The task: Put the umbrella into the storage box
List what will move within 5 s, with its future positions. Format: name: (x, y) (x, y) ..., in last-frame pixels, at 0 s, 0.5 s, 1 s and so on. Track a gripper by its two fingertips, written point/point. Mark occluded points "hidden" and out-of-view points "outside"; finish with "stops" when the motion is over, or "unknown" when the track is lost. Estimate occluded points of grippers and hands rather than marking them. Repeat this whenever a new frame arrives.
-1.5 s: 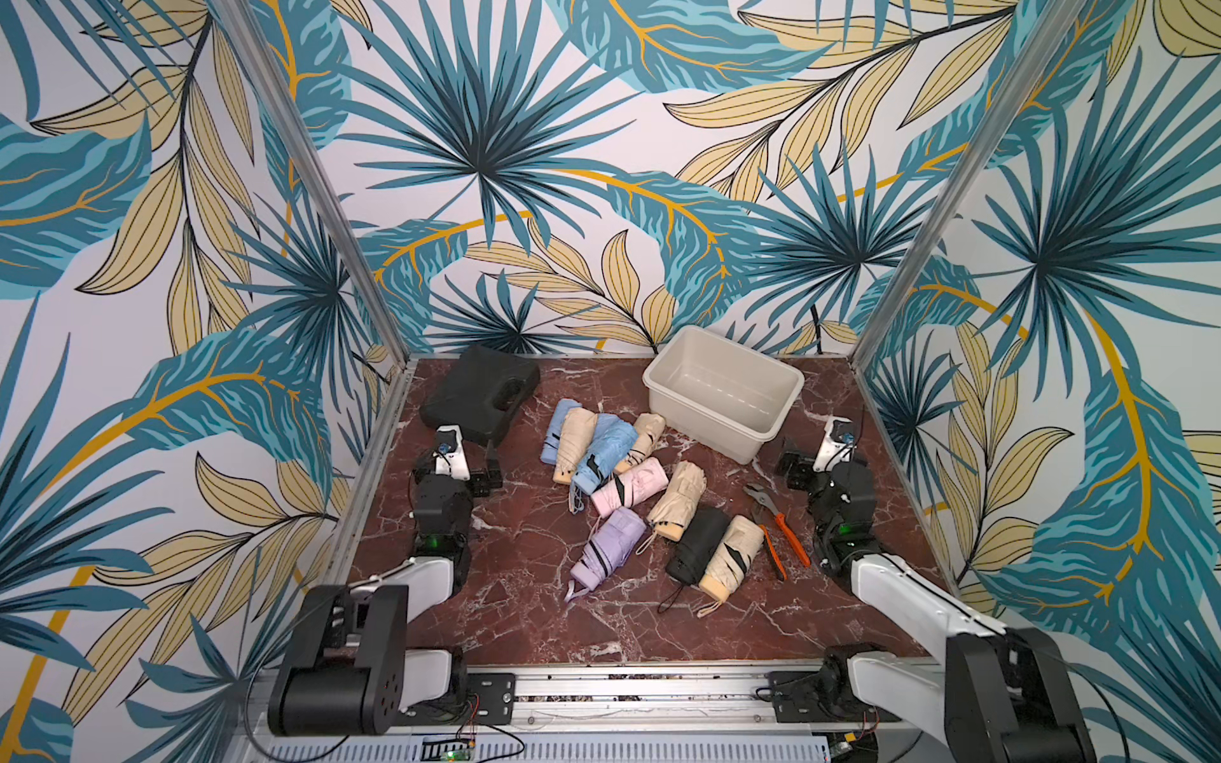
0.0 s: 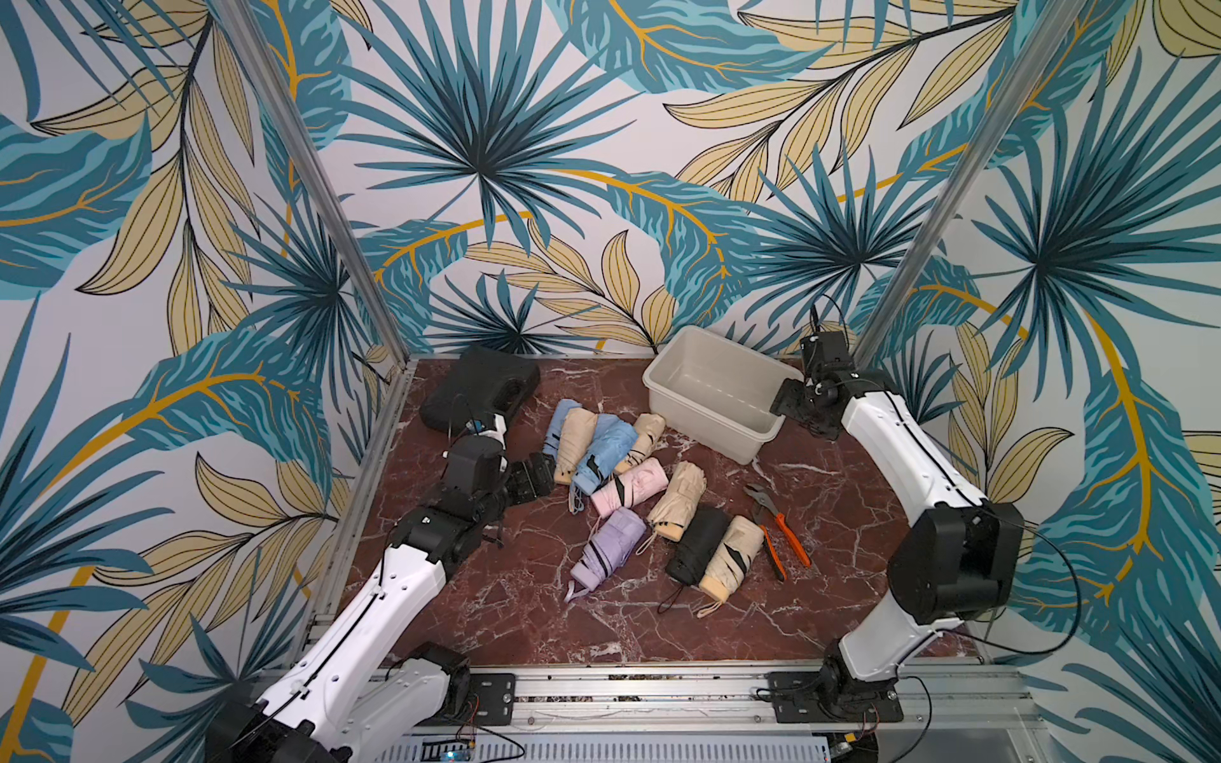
light blue folded umbrella: (605, 454) (605, 454) (605, 454) (603, 456) (600, 458) (598, 461) (597, 462) (599, 456) (603, 420) (591, 399) (591, 384)
beige folded umbrella: (639, 444) (637, 448) (636, 451) (633, 455) (630, 460) stops
robot's left gripper: (510, 470)/(553, 460) (522, 472)/(569, 467) (530, 464)/(577, 461) (547, 467)/(592, 466) (580, 431)/(616, 455) (582, 446)/(606, 472) (592, 456)/(603, 467) (591, 455)/(602, 464) (594, 428)/(607, 428) (589, 409)/(596, 401) (592, 393)/(595, 384)
robot's right gripper: (782, 406)/(819, 423) (777, 420)/(793, 427) (778, 425)/(786, 428) (766, 428)/(780, 432) (775, 410)/(815, 419) (787, 413)/(829, 426) (792, 413)/(834, 427) (796, 414)/(839, 428) (780, 405)/(818, 423) (673, 413)/(701, 430) (613, 405)/(632, 418)

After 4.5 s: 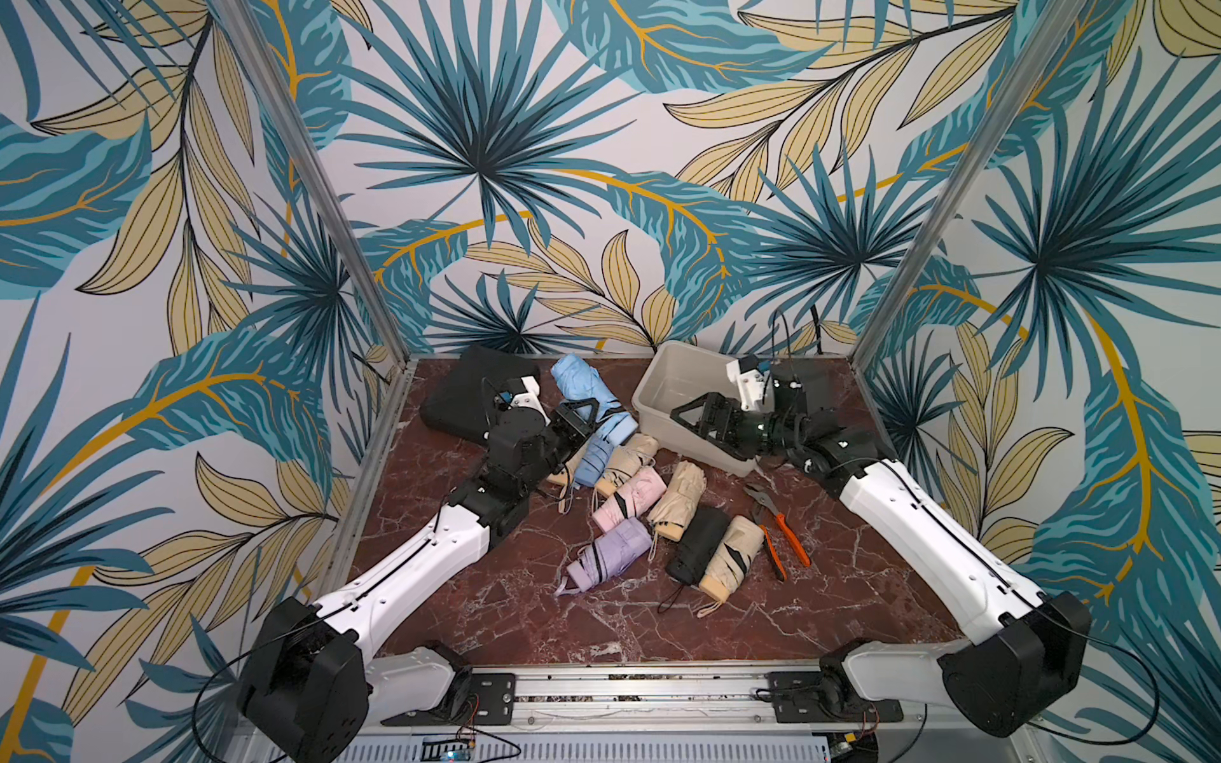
light blue folded umbrella: (591, 399) (591, 384) (591, 380) (597, 381) (626, 397) (636, 430) (647, 463) (649, 468) (650, 466) (643, 415) (643, 382)
robot's left gripper: (589, 409)/(596, 401) (592, 393)/(595, 384) (594, 391)/(596, 382) (583, 407)/(590, 380) (531, 413)/(575, 414) (585, 415)/(610, 468) (636, 451)/(642, 486) (636, 467)/(637, 483) (632, 467)/(635, 482) (630, 410)/(641, 420) (633, 380)/(646, 388)
robot's right gripper: (673, 413)/(701, 430) (613, 405)/(632, 418) (610, 395)/(619, 403) (611, 394)/(620, 399) (643, 409)/(655, 405) (668, 458)/(674, 443) (672, 475)/(675, 456) (669, 478)/(673, 456) (708, 457)/(742, 421) (777, 399)/(827, 411) (768, 411)/(804, 423)

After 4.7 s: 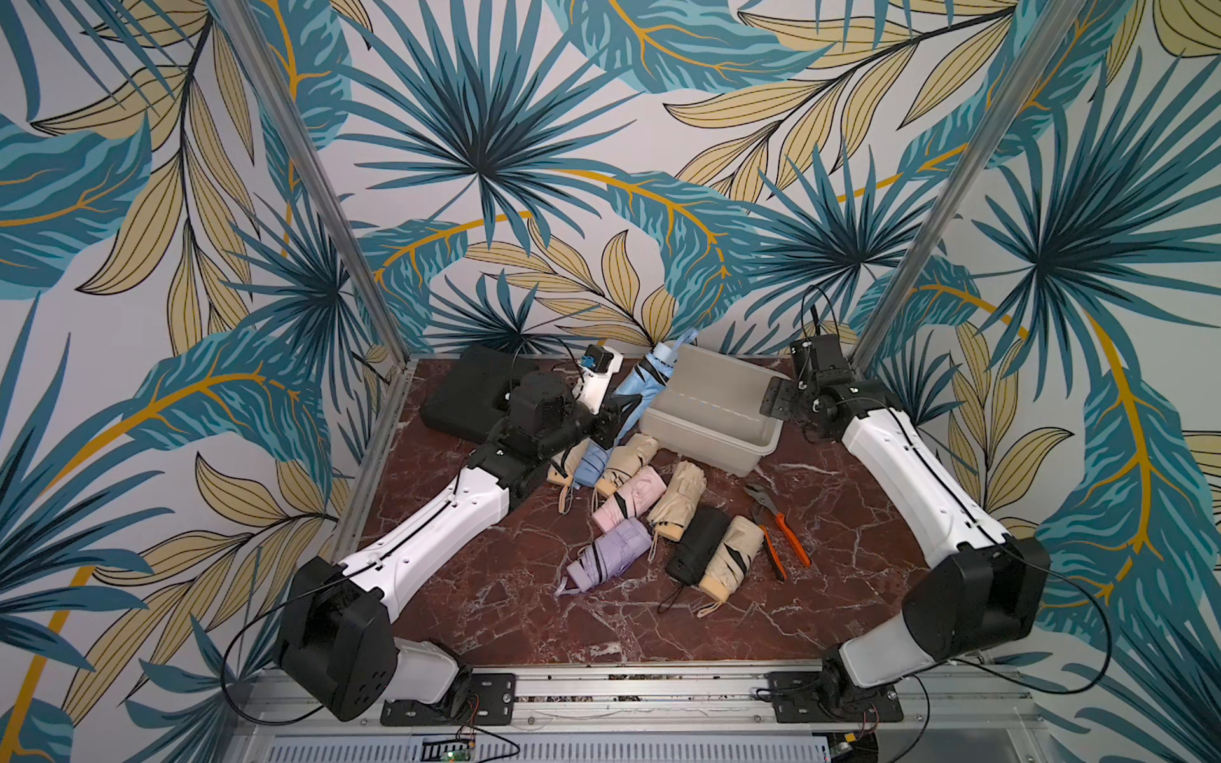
beige plastic storage box: (712, 406) (710, 408) (707, 414) (700, 422) (686, 435) stops
light blue folded umbrella: (637, 389) (647, 378) (651, 381) (655, 385) (659, 396) (656, 409) (648, 423) (648, 430) stops
beige folded umbrella: (675, 500) (675, 500) (675, 500) (674, 505) (668, 524) stops
beige folded umbrella: (626, 465) (626, 465) (620, 471) (611, 481) (594, 501) stops
robot's left gripper: (629, 389)/(641, 398) (639, 379)/(652, 386) (643, 381)/(656, 388) (646, 388)/(659, 394) (652, 395)/(666, 399) (646, 415)/(660, 417) (632, 423)/(646, 424) (629, 420)/(654, 421) (621, 400)/(653, 400) (541, 421)/(576, 413) (482, 443)/(520, 425)
robot's right gripper: (773, 400)/(818, 414) (770, 418)/(796, 427) (769, 429)/(777, 432) (759, 439)/(766, 441) (741, 453)/(754, 456) (757, 434)/(786, 441) (770, 428)/(800, 438) (776, 424)/(806, 434) (755, 421)/(785, 424) (668, 483)/(682, 455) (626, 565)/(622, 520)

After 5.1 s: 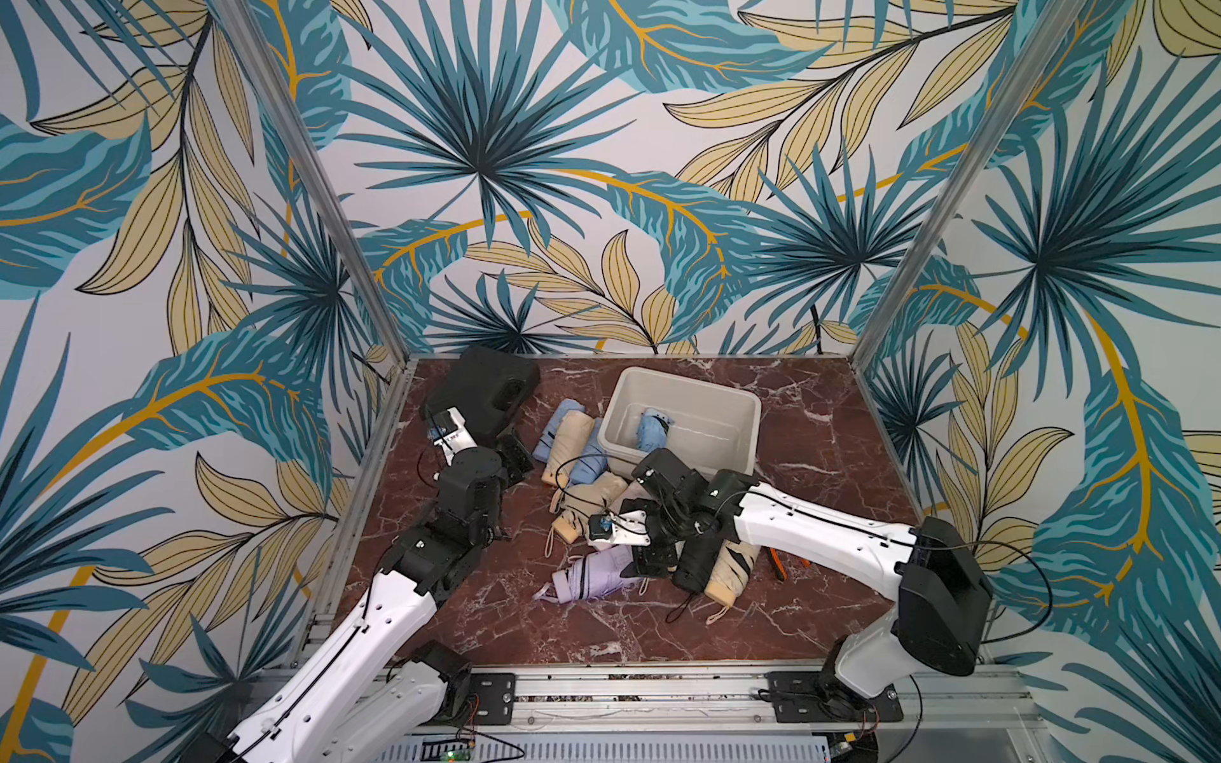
lavender folded umbrella: (597, 574) (597, 574) (597, 574) (597, 574) (596, 571) (598, 528) (635, 449) (674, 419) (682, 437) stops
robot's left gripper: (472, 449)/(514, 428) (433, 463)/(476, 432) (419, 471)/(458, 436) (431, 467)/(472, 435) (434, 463)/(473, 430) (442, 457)/(481, 427) (474, 461)/(508, 436) (532, 432)/(567, 421) (592, 441)/(625, 429) (583, 439)/(616, 422) (566, 459)/(599, 440)
robot's right gripper: (623, 575)/(617, 530) (610, 596)/(597, 544) (598, 597)/(585, 548) (594, 591)/(585, 561) (596, 590)/(590, 567) (587, 549)/(590, 523) (623, 438)/(642, 429) (664, 392)/(684, 399) (687, 406)/(704, 414) (674, 430)/(690, 440) (666, 427)/(695, 444)

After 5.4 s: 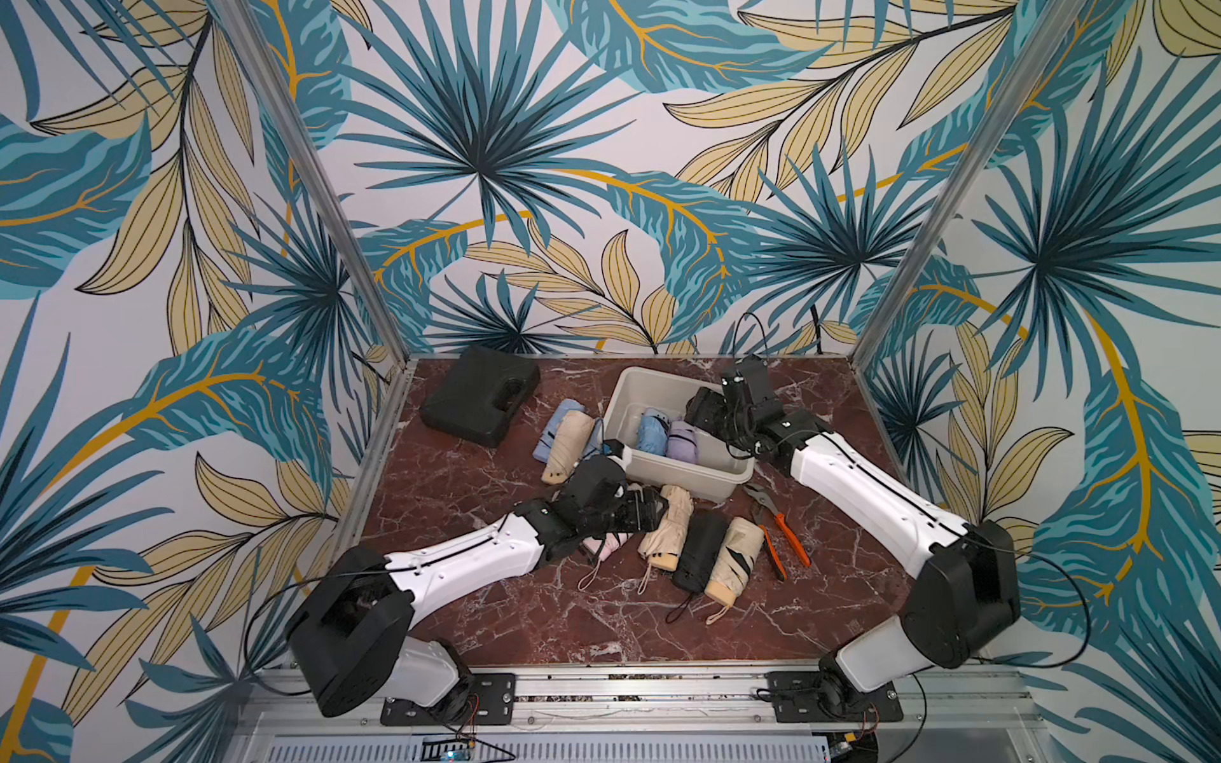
beige folded umbrella: (666, 528) (666, 528) (666, 528) (666, 528) (666, 525) (666, 518) (672, 514) (689, 513) stops
robot's left gripper: (632, 506)/(667, 505) (637, 532)/(680, 537) (640, 535)/(684, 539) (645, 539)/(683, 543) (651, 540)/(671, 544) (654, 529)/(668, 535) (656, 530)/(667, 534) (679, 533)/(685, 534) (683, 535)/(688, 535) (685, 529)/(689, 525) (654, 498)/(663, 497)
robot's right gripper: (690, 404)/(723, 421) (732, 438)/(768, 455) (739, 447)/(777, 464) (737, 450)/(776, 466) (737, 443)/(777, 457) (719, 427)/(761, 417) (713, 496)/(729, 441) (718, 541)/(704, 487) (709, 533)/(692, 489) (697, 511)/(688, 488) (692, 509)/(685, 487)

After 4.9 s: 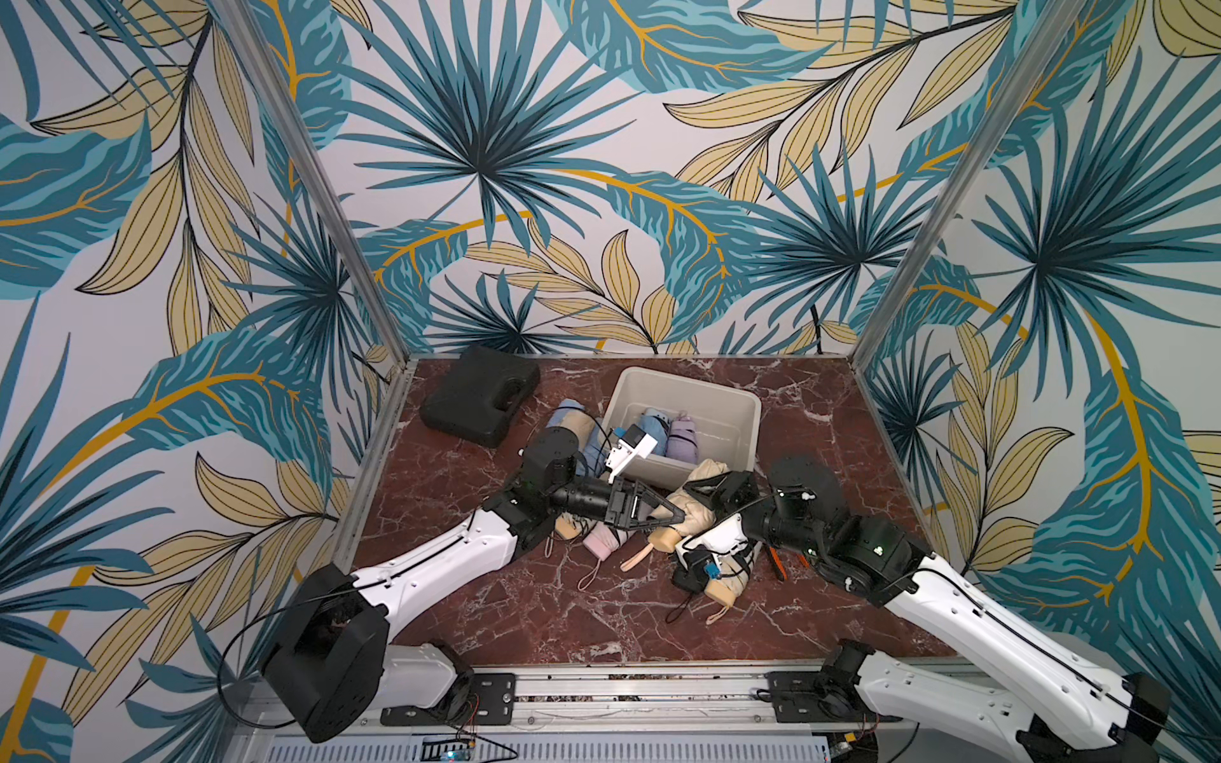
beige folded umbrella: (689, 505) (689, 489) (699, 443) (712, 437) (712, 440) (714, 449) stops
pink folded umbrella: (620, 521) (620, 521) (620, 521) (620, 521) (620, 521) (620, 521) (620, 521) (621, 522) (622, 522) (629, 537) (638, 558)
robot's left gripper: (674, 518)/(682, 516) (584, 469)/(609, 463) (536, 481)/(571, 469) (571, 484)/(613, 486) (579, 489)/(622, 497) (581, 493)/(623, 507) (585, 498)/(624, 516) (594, 499)/(632, 522) (615, 506)/(648, 530) (629, 541)/(657, 565) (605, 492)/(647, 507)
robot's right gripper: (693, 509)/(686, 487) (681, 507)/(685, 482) (681, 444)/(702, 435) (701, 425)/(721, 426) (705, 429)/(723, 434) (701, 445)/(725, 452) (713, 412)/(746, 422) (734, 420)/(770, 428) (741, 417)/(779, 424) (743, 416)/(781, 421) (714, 430)/(747, 412)

